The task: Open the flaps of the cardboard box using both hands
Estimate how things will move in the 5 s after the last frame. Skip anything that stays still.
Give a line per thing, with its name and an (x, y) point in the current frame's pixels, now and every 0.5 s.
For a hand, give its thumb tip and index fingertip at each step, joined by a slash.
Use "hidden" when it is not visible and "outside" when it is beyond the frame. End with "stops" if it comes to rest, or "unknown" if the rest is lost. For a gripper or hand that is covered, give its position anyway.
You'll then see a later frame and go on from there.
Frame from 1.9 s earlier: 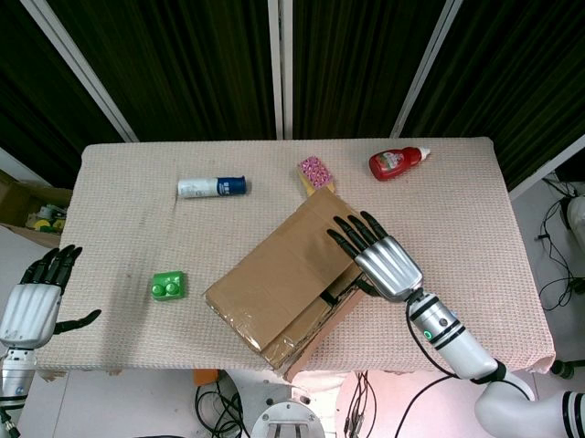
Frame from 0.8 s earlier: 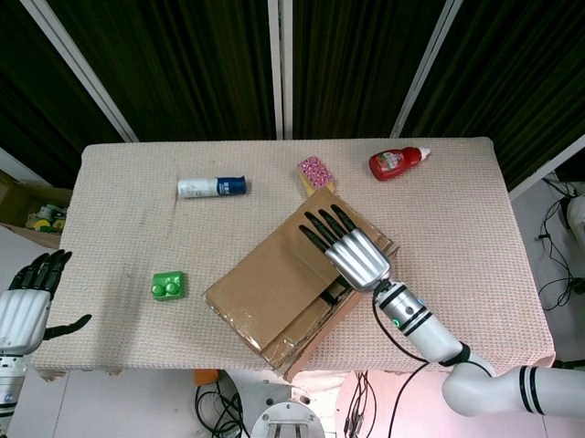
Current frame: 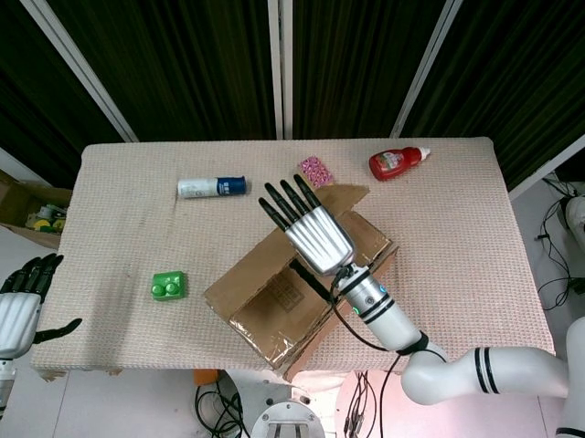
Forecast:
cardboard box: (300, 281) (300, 281) (300, 281) (300, 281) (300, 281) (300, 281) (299, 282) (298, 283) (307, 275) stops
left robot hand: (81, 319)/(63, 255) (78, 319)/(58, 255) (75, 319)/(55, 255) (82, 319)/(69, 255) (86, 319)/(77, 255) (83, 320)/(74, 257) (80, 321)/(70, 257) (79, 321)/(69, 258) (80, 321)/(72, 258) (81, 321)/(77, 257) (84, 321)/(79, 258)
right robot hand: (296, 251)/(260, 199) (274, 209)/(243, 156) (269, 204)/(235, 153) (298, 234)/(274, 205) (303, 268)/(295, 255) (306, 277)/(300, 270) (303, 280)/(297, 273) (303, 280)/(297, 274) (309, 271)/(304, 266) (315, 264)/(311, 255) (345, 243)/(339, 233)

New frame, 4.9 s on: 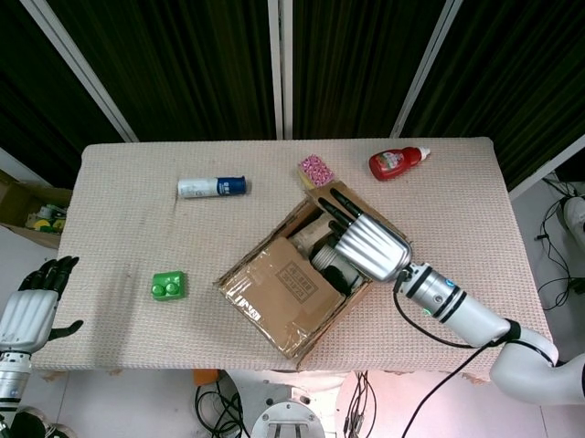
left robot hand: (83, 321)/(79, 258) (85, 321)/(82, 258) (89, 317)/(88, 254) (113, 314)/(116, 248) (214, 314)/(229, 243) (294, 312)/(316, 255) (306, 318)/(320, 269) (310, 321)/(317, 275) (305, 319)/(307, 273) (279, 329)/(274, 284) (244, 337)/(221, 311)
right robot hand: (335, 246)/(329, 238) (386, 227)/(379, 213) (421, 220)/(404, 193) (455, 211)/(430, 172) (484, 194)/(458, 148) (502, 189)/(480, 143) (503, 187)/(480, 142) (502, 187)/(479, 140) (497, 187)/(474, 141) (487, 191)/(463, 146) (480, 194)/(456, 150)

